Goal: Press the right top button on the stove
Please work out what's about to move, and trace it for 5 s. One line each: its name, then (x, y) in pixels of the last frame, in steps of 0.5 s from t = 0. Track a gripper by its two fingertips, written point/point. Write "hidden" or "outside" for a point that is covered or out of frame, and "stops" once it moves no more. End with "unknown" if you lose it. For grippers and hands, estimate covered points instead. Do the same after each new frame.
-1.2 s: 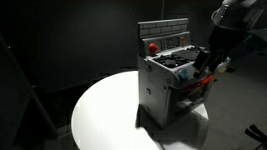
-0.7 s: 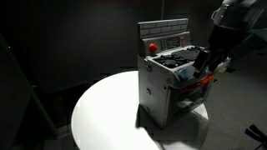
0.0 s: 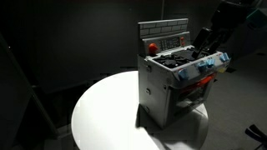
black robot gripper: (194, 57)/(210, 53) (190, 42)/(206, 39) (183, 40)/(199, 37) (181, 39)/(197, 36) (180, 37)/(196, 35) (183, 39)/(199, 37) (185, 40)/(202, 38) (186, 40)/(202, 39) (185, 41)/(202, 40) (184, 40)/(201, 40) (183, 40)/(199, 39)

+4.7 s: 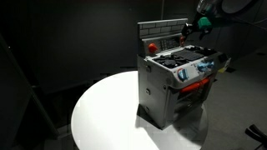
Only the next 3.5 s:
black robot gripper: (184, 40)/(200, 40) (182, 40)/(199, 39) (181, 40)/(198, 38) (182, 41)/(199, 40) (183, 43)/(200, 42) (187, 44)/(203, 42) (199, 42)/(216, 39) (208, 40)/(227, 37)

